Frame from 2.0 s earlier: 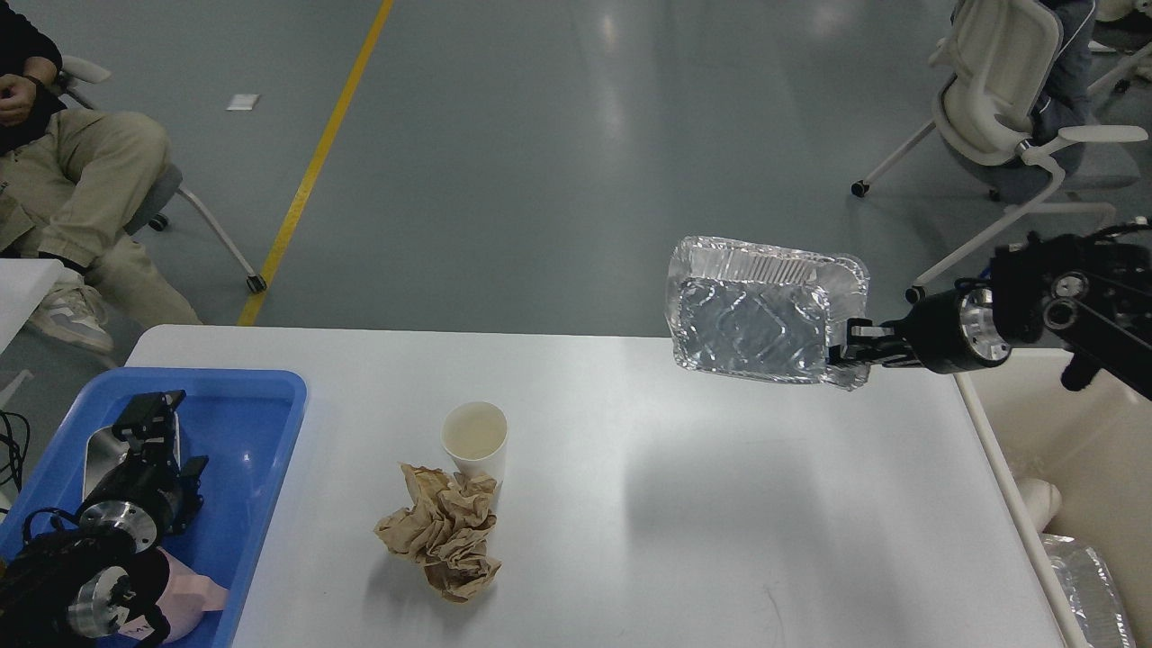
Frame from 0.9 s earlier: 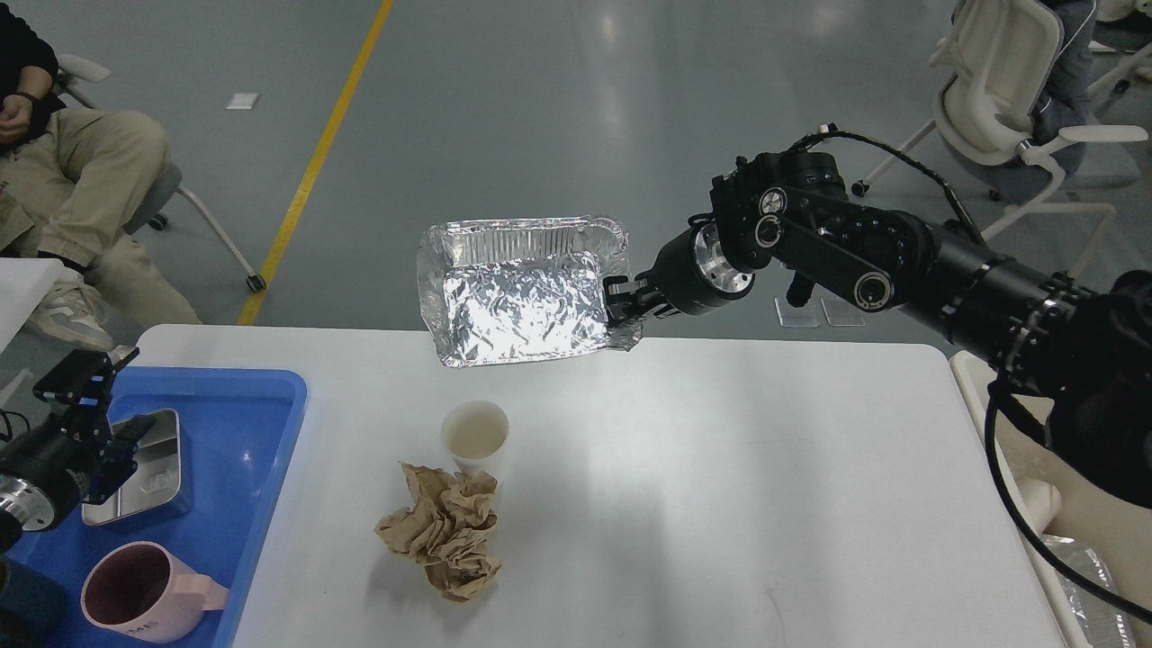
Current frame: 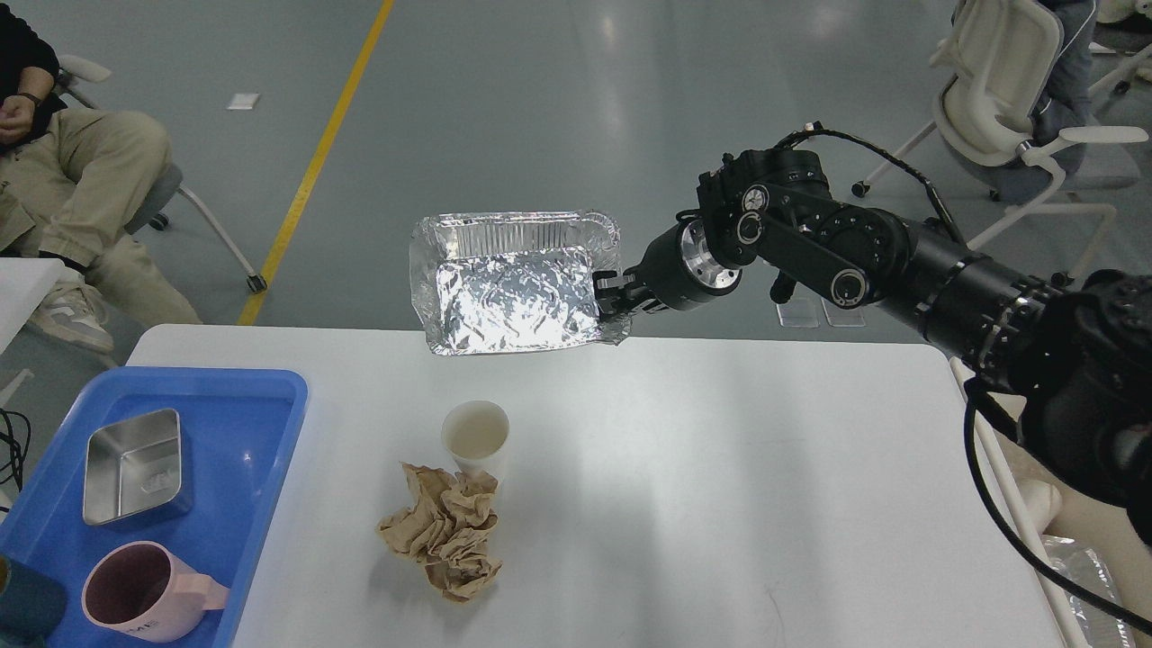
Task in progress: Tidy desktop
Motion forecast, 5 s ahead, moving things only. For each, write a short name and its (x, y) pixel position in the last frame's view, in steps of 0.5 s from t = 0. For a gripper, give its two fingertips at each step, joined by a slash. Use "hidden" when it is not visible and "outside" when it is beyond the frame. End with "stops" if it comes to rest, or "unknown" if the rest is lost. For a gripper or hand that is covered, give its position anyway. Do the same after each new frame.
aluminum foil tray: (518, 283) (508, 286) (513, 292) (512, 294) (514, 296) (515, 298) (515, 301) (517, 301) (518, 301) (527, 309) (529, 311)
white paper cup: (475, 445) (475, 445) (475, 445) (476, 445) (476, 445) (477, 445) (476, 444) (465, 442) (447, 450) (390, 447) (273, 395)
robot's left gripper: outside (36, 312)/outside (265, 358)/(222, 306) (401, 383)/(369, 327) (443, 413)/(403, 371) (463, 416)/(421, 380) (464, 413)/(424, 385) (450, 420)/(439, 412) (425, 424)/(425, 424) (375, 437)/(375, 437) (246, 387)/(246, 387)
robot's right gripper: (597, 313)/(597, 313) (587, 315)/(587, 315) (591, 321)/(591, 321) (588, 323)/(588, 323) (590, 325)/(590, 325) (594, 330)/(594, 330) (594, 331)/(594, 331) (595, 333)/(595, 333) (596, 332)/(596, 332) (603, 341)/(603, 341) (605, 344)/(605, 344)

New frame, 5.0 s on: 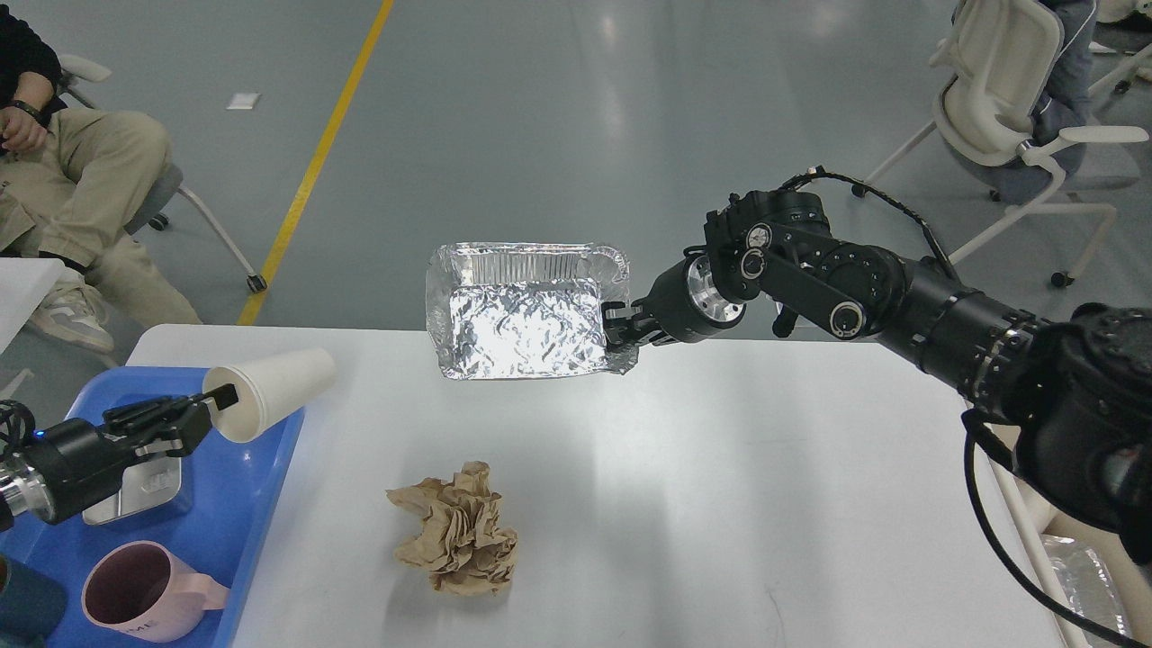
aluminum foil tray: (529, 311) (524, 311) (516, 305) (513, 301) (513, 299) (513, 300) (511, 301) (512, 302) (530, 294) stops
white paper cup: (268, 392) (168, 192) (341, 112) (474, 198) (532, 264) (543, 326) (527, 325) (532, 329) (552, 323) stops
robot's left gripper: (242, 386)/(241, 386) (131, 196)/(129, 196) (283, 55)/(280, 54) (456, 170)/(453, 167) (518, 239)/(511, 230) (549, 248)/(507, 201) (477, 197)/(429, 178) (205, 236)/(161, 271) outside (150, 399)/(85, 400) (329, 435)/(281, 390)
robot's right gripper: (604, 344)/(604, 344) (600, 344)/(600, 344) (592, 337)/(592, 337) (590, 333)/(590, 333) (590, 332)/(590, 332) (592, 331)/(592, 331) (590, 332)/(590, 332) (591, 333)/(591, 333) (609, 325)/(609, 325) stops

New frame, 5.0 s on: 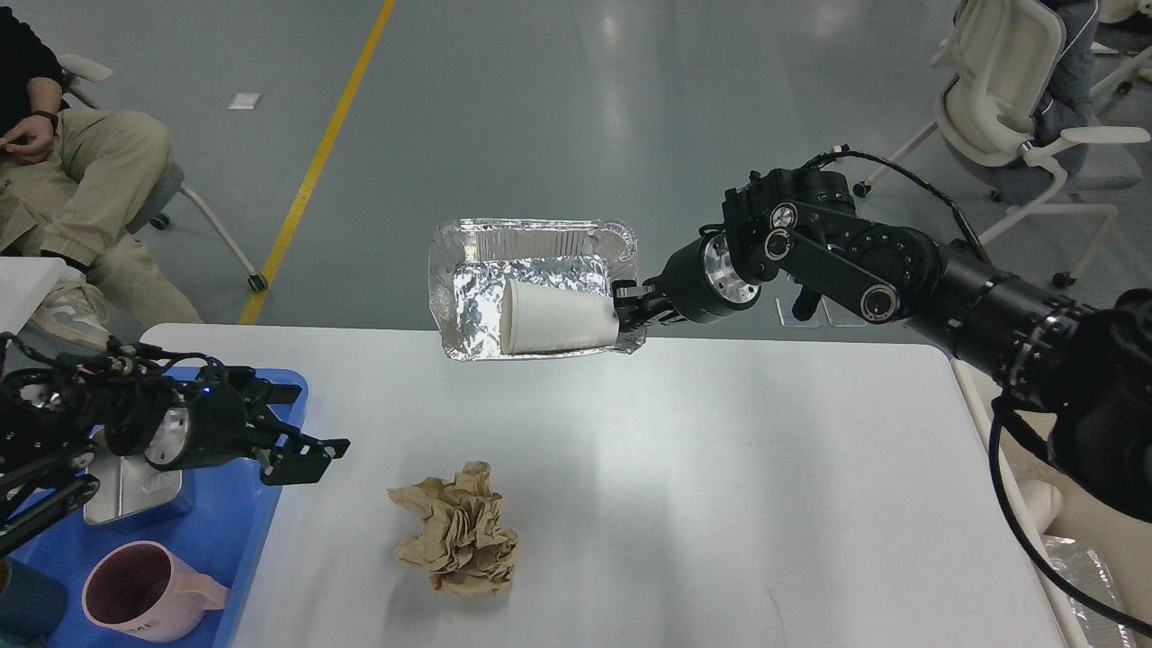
aluminum foil tray: (535, 290) (534, 290) (533, 290) (536, 288) (538, 288) (541, 291) (540, 295) (545, 295) (537, 295) (529, 295) (514, 305)
white paper cup: (558, 317) (557, 317) (556, 317) (560, 317) (561, 317) (565, 320) (564, 323) (568, 324) (560, 324) (553, 324) (539, 334)
crumpled brown paper: (457, 529) (457, 529) (459, 529) (470, 545) (460, 538) (395, 501) (305, 483) (202, 429) (88, 345) (26, 255) (152, 149)
robot's left gripper: (334, 436)/(287, 390) (450, 461)/(418, 400) (469, 517)/(442, 454) (484, 539)/(470, 502) (442, 527)/(442, 527) (387, 487)/(387, 487) (282, 486)/(282, 486) (175, 427)/(175, 427) outside outside (144, 122)/(140, 119)
robot's right gripper: (611, 323)/(611, 323) (609, 323)/(609, 323) (610, 322)/(610, 322) (612, 322)/(612, 322) (613, 322)/(613, 322) (617, 326)/(617, 326) (615, 328)/(615, 328) (620, 329)/(620, 329) (609, 334)/(609, 334) (604, 328)/(604, 328) (589, 335)/(589, 335)

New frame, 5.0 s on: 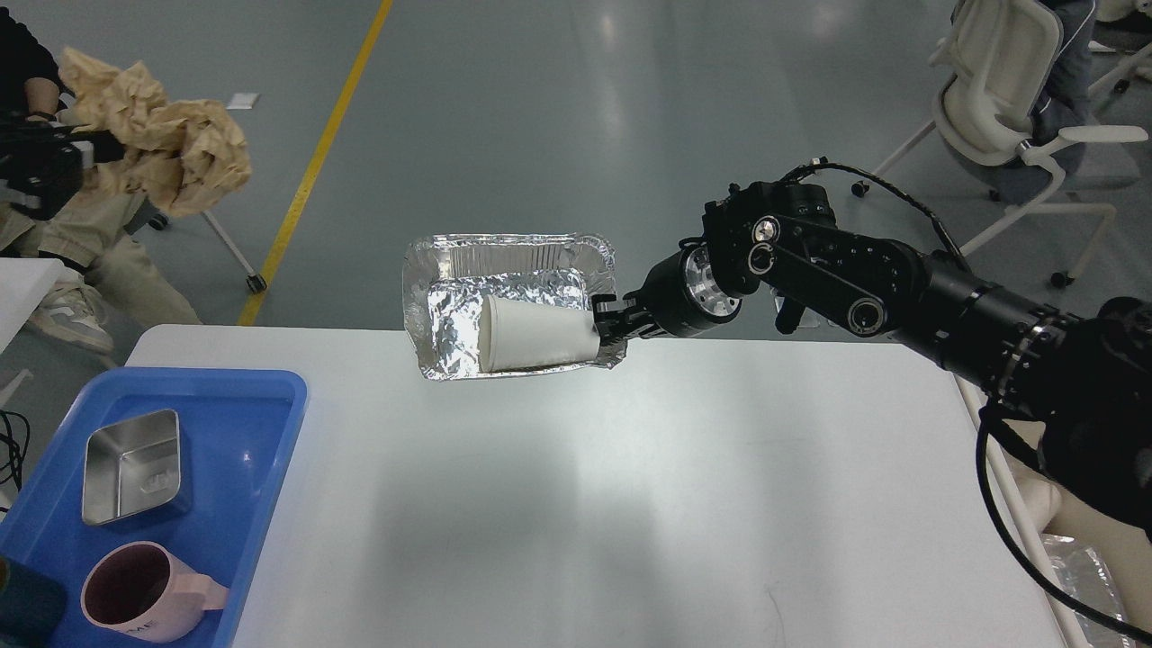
aluminum foil tray: (513, 306) (508, 296) (510, 289) (513, 286) (521, 288) (526, 284) (530, 283) (536, 284) (557, 274) (605, 262) (694, 261)
white paper cup: (538, 335) (537, 323) (539, 316) (542, 313) (548, 315) (553, 312) (557, 311) (562, 311) (581, 303) (625, 292) (707, 293)
crumpled brown paper: (162, 140) (463, 158) (514, 222) (511, 212) (523, 214) (532, 214) (537, 215) (543, 217) (567, 208) (620, 199) (720, 203)
robot's left gripper: (164, 114)/(160, 110) (442, 141)/(438, 134) (499, 227)/(486, 199) (504, 237)/(467, 168) (495, 218)/(448, 152) (321, 187)/(257, 173) (133, 194)/(108, 240) outside/(27, 347) (3, 274)/(63, 336) (117, 264)/(175, 321) (137, 264)/(192, 320)
robot's right gripper: (588, 334)/(588, 334) (586, 329)/(586, 329) (589, 318)/(589, 318) (590, 317)/(590, 317) (598, 318)/(598, 318) (603, 316)/(603, 316) (605, 316)/(605, 316) (609, 321)/(609, 321) (620, 315)/(620, 315) (664, 306)/(664, 306) (741, 312)/(741, 312)

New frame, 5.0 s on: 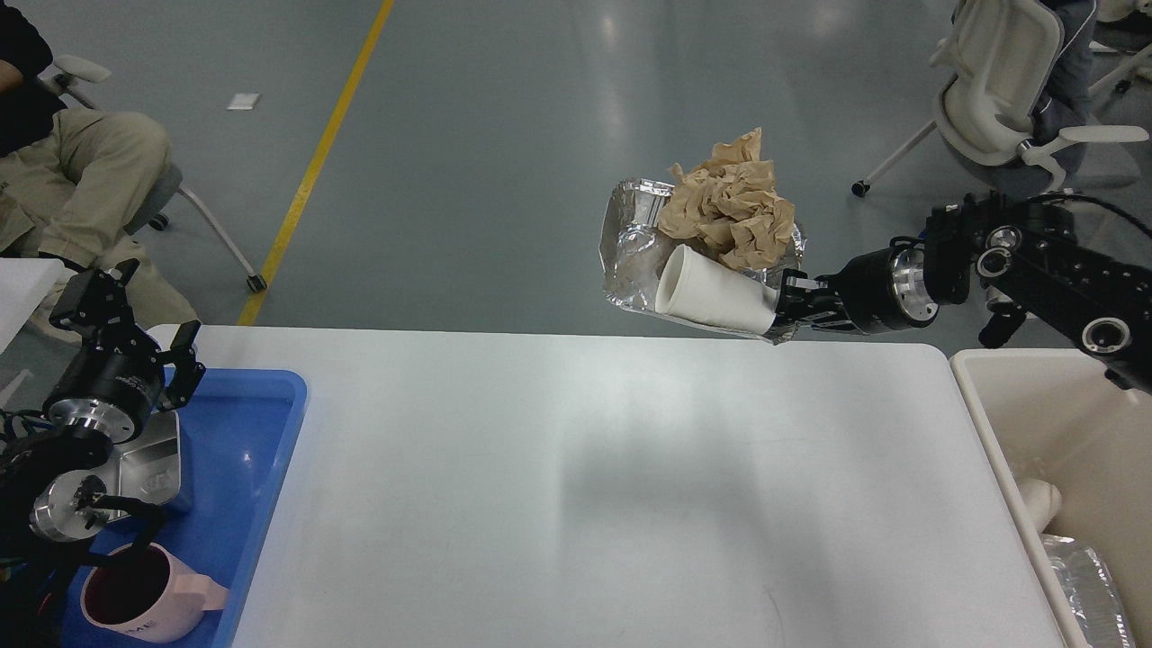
aluminum foil tray: (702, 261) (770, 259) (844, 259) (931, 262) (1017, 285) (1107, 339) (1078, 449) (1068, 550) (1081, 595) (1085, 599) hidden
white paper cup: (715, 293) (777, 292) (849, 292) (934, 297) (1022, 321) (1112, 369) (1065, 460) (1049, 545) hidden hidden hidden
crumpled brown paper: (729, 203) (817, 216) (903, 222) (1003, 231) (1096, 263) (1145, 315) (1107, 448) (1087, 570) (1086, 598) (1089, 598) hidden
robot's left gripper: (136, 264)/(192, 320) (136, 262)/(191, 319) (134, 266)/(189, 322) (134, 267)/(190, 323) (135, 269)/(190, 325) (137, 276)/(191, 332) (136, 288)/(189, 344) (131, 287)/(185, 343) (130, 285)/(183, 341) (128, 290)/(182, 346) (128, 296)/(182, 352)
robot's right gripper: (752, 313)/(752, 313) (817, 319)/(817, 319) (887, 319)/(887, 319) (969, 339)/(969, 339) (1058, 368)/(1058, 368) outside outside outside (1082, 409)/(1094, 482) (939, 213)/(902, 281) (869, 193)/(794, 249)

